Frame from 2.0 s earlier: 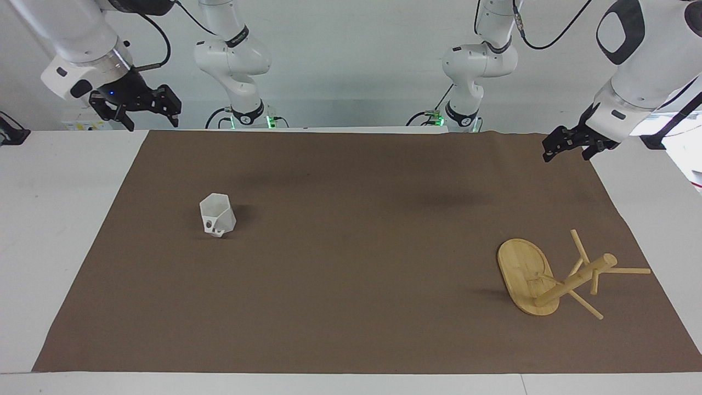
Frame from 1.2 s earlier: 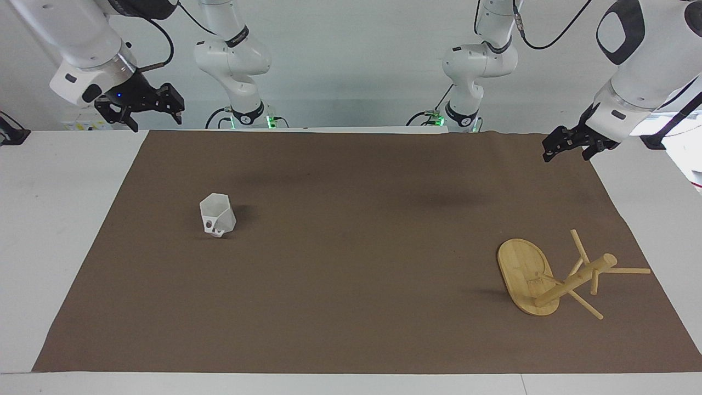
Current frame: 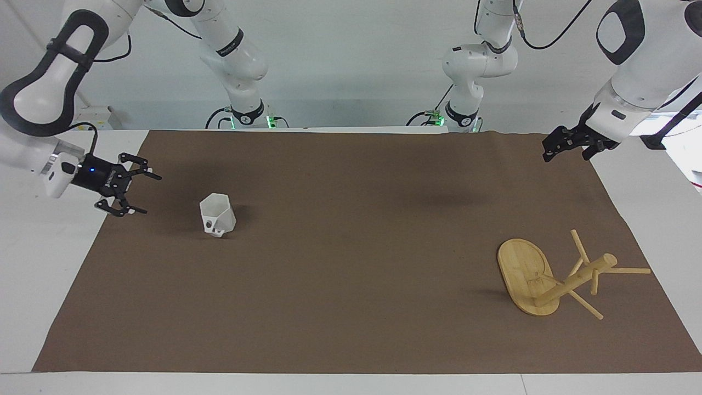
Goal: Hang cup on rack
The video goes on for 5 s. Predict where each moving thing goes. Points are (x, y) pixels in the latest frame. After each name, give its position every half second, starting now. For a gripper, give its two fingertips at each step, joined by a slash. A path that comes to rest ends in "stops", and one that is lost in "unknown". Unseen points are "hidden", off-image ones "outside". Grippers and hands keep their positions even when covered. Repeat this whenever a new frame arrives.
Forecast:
white faceted cup: (217, 215) (217, 215) (217, 215) (217, 215) (217, 215) (217, 215) (217, 215) (221, 215) (243, 213) (302, 206) (370, 195)
robot's left gripper: (548, 158)/(585, 156) (548, 158)/(585, 156) (548, 158)/(585, 156) (548, 158)/(585, 156) (548, 158)/(585, 156) (550, 158)/(587, 156) (550, 158)/(587, 156) (550, 158)/(587, 156) (551, 158)/(587, 156) (526, 169)/(563, 165) (445, 167)/(481, 161)
robot's right gripper: (148, 212)/(161, 181) (178, 215)/(188, 188) (189, 217)/(199, 192) (205, 222)/(213, 197) (208, 227)/(218, 202) (213, 228)/(222, 204) (219, 228)/(227, 204) (223, 226)/(230, 206) (247, 225)/(252, 204) (308, 220)/(310, 195) (376, 210)/(379, 185)

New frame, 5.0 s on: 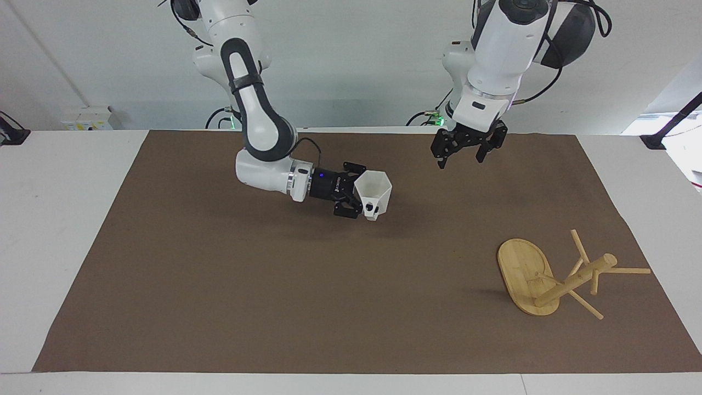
white faceted cup: (373, 194) (384, 187) (390, 185) (389, 186) (389, 187) (388, 188) (388, 190) (394, 200) (419, 221) (454, 237) (472, 249)
robot's left gripper: (443, 166)/(478, 160) (421, 166)/(455, 160) (399, 171)/(432, 164) (400, 177)/(426, 170) (399, 180)/(408, 178) (401, 178)/(402, 178) (399, 179)/(401, 178) (403, 184)/(405, 183) (429, 210)/(430, 209) (462, 224)/(463, 224) (480, 237)/(481, 237)
robot's right gripper: (378, 209)/(381, 184) (386, 202)/(389, 178) (394, 200)/(397, 176) (393, 200)/(397, 177) (392, 201)/(396, 178) (391, 202)/(396, 178) (385, 205)/(391, 177) (339, 219)/(344, 191) (242, 219)/(247, 190) (200, 223)/(212, 191) (158, 220)/(186, 191)

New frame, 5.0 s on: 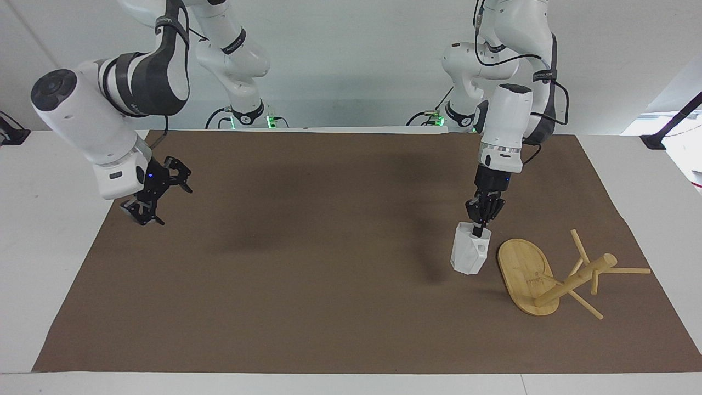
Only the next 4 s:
white faceted cup: (471, 248) (488, 253) (507, 258) (519, 269) (523, 272) (529, 272) (539, 275) (541, 290) (540, 286)
robot's left gripper: (479, 237)/(480, 236) (496, 241)/(497, 240) (509, 244)/(510, 243) (519, 254)/(519, 254) (521, 257)/(522, 256) (528, 256)/(528, 256) (536, 256)/(537, 255) (529, 251)/(534, 241) (538, 197)/(558, 183)
robot's right gripper: (162, 222)/(188, 193) (153, 145)/(192, 130) (138, 121)/(179, 118) (146, 127)/(186, 126) stops

